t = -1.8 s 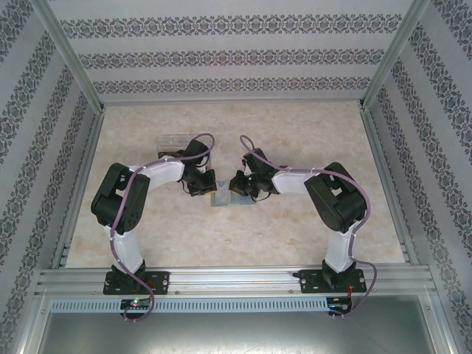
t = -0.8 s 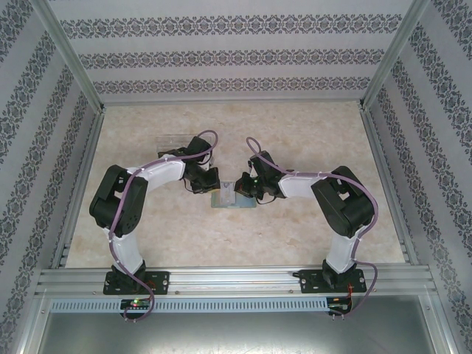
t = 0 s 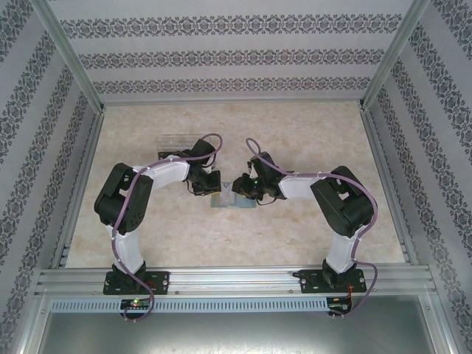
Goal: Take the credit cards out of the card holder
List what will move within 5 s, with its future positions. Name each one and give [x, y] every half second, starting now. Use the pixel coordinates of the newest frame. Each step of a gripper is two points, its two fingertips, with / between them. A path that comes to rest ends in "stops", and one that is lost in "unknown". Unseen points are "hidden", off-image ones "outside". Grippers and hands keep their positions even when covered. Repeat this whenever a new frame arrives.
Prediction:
white credit card: [228, 194] [228, 194] [237, 190] [234, 176] [225, 160] [223, 154] [217, 154] [205, 146] [199, 145] [196, 147] [196, 150]
robot's left gripper: [218, 192]/[218, 192] [218, 192]/[218, 192] [216, 189]/[221, 187] [209, 166]/[219, 158] [222, 160]/[226, 152] [223, 148]/[223, 148] [209, 152]/[215, 143] [152, 166]/[169, 151] [142, 170]/[163, 157] stops
robot's right gripper: [233, 190]/[237, 192] [233, 191]/[234, 192] [246, 188]/[246, 188] [239, 172]/[239, 172] [233, 158]/[233, 159] [226, 156]/[228, 159] [220, 158]/[220, 158] [211, 153]/[211, 153] [201, 146]/[201, 145] [201, 150]/[201, 149] [205, 154]/[206, 153]

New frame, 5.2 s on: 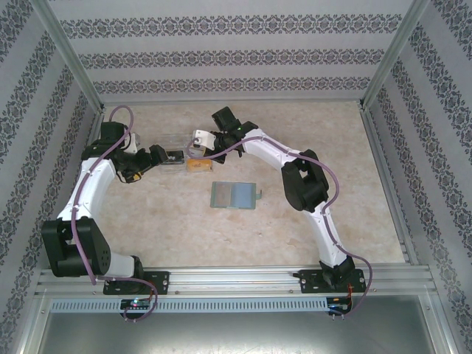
robot's left gripper: [143, 172]/[165, 160] [144, 172]/[165, 160] [144, 172]/[165, 160] [151, 178]/[170, 165] [165, 185]/[183, 172] [172, 188]/[189, 177] [201, 196]/[209, 191] [214, 202]/[220, 199] [216, 202]/[221, 199] [225, 196]/[229, 194] [237, 194]/[246, 189]
robot's right gripper: [206, 154]/[206, 154] [211, 157]/[211, 156] [213, 154]/[214, 150] [218, 160]/[229, 152] [226, 187]/[241, 187] [228, 191]/[241, 191] [233, 192]/[241, 191] [233, 191]/[240, 191] [233, 191]/[240, 191] [235, 191]/[245, 192] [253, 182]/[265, 185]

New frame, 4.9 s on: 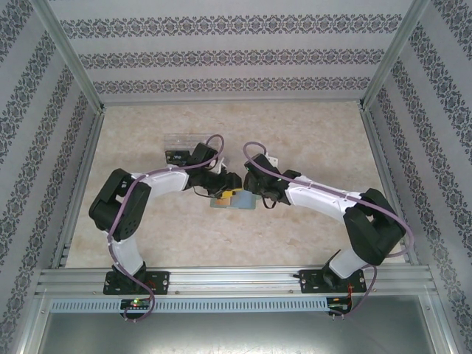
robot's left gripper: [235, 194]/[243, 189] [231, 191]/[240, 185] [214, 186]/[218, 183] [215, 188]/[217, 187] [215, 191]/[217, 190] [216, 194]/[217, 193] stops
robot's right gripper: [250, 182]/[262, 185] [252, 180]/[263, 182] [232, 186]/[236, 187] [231, 187]/[234, 189] [230, 190]/[233, 191] [230, 190]/[232, 191] [230, 192]/[232, 193] [231, 191]/[234, 192] [229, 192]/[232, 194] stops

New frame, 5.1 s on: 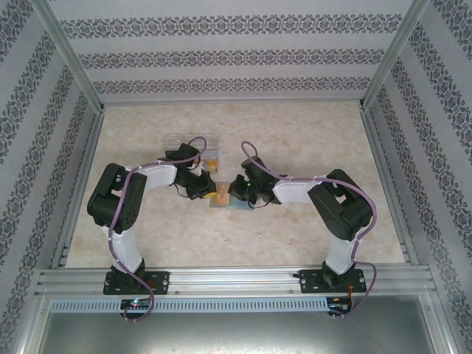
orange credit card: [222, 195] [223, 195] [223, 195] [223, 195] [223, 195] [223, 195] [223, 195] [223, 195] [224, 195] [224, 195] [237, 189]
robot's right gripper: [230, 192]/[230, 192] [236, 192]/[237, 193] [230, 191]/[233, 192] [230, 190]/[233, 192] [229, 191]/[232, 193] [229, 192]/[231, 193] [228, 191]/[230, 192] [232, 192]/[232, 192] [230, 193]/[233, 194] [231, 193]/[231, 193] [245, 188]/[245, 188]

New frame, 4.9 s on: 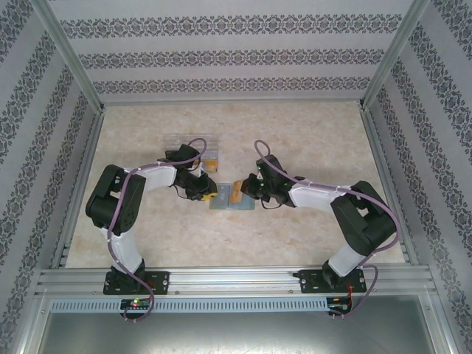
orange credit card: [236, 192] [239, 180] [228, 170] [226, 163] [215, 158] [207, 145] [210, 160] [205, 164] stops
robot's left gripper: [213, 196]/[217, 194] [209, 181]/[223, 172] [223, 172]/[230, 161] [227, 163]/[227, 163] [211, 158]/[212, 158] [204, 145]/[204, 145] [212, 161]/[212, 161] [205, 167]/[205, 167] [205, 165]/[205, 165] [204, 161]/[204, 161] [205, 161]/[205, 163]
robot's right gripper: [242, 189]/[243, 189] [245, 178]/[245, 178] [236, 168]/[236, 168] [236, 163]/[236, 163] [241, 170]/[252, 177] [249, 171]/[269, 178] stops

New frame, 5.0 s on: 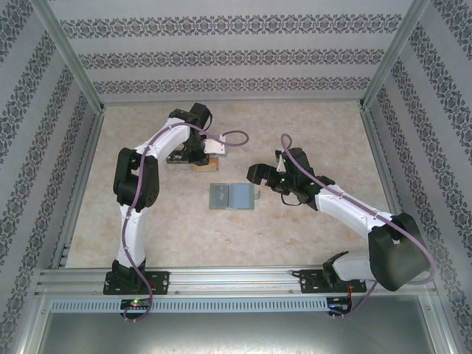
robot's left gripper: [205, 161]/[205, 164] [208, 153]/[208, 160] [185, 125]/[194, 134] [137, 132]/[165, 130] [155, 169]/[175, 162] [205, 190]/[210, 187] [217, 197]/[221, 195] [231, 197]/[236, 195] [231, 195]/[234, 194] [221, 193]/[221, 193] [220, 194]/[220, 194]
robot's right gripper: [250, 174]/[269, 182] [251, 176]/[270, 183] [225, 186]/[246, 186] [221, 197]/[240, 193] [229, 197]/[242, 195] [234, 195]/[242, 195] [240, 195]/[247, 196] [246, 186]/[255, 188] [244, 184]/[252, 187] [234, 192]/[237, 193] [234, 194]/[237, 195]

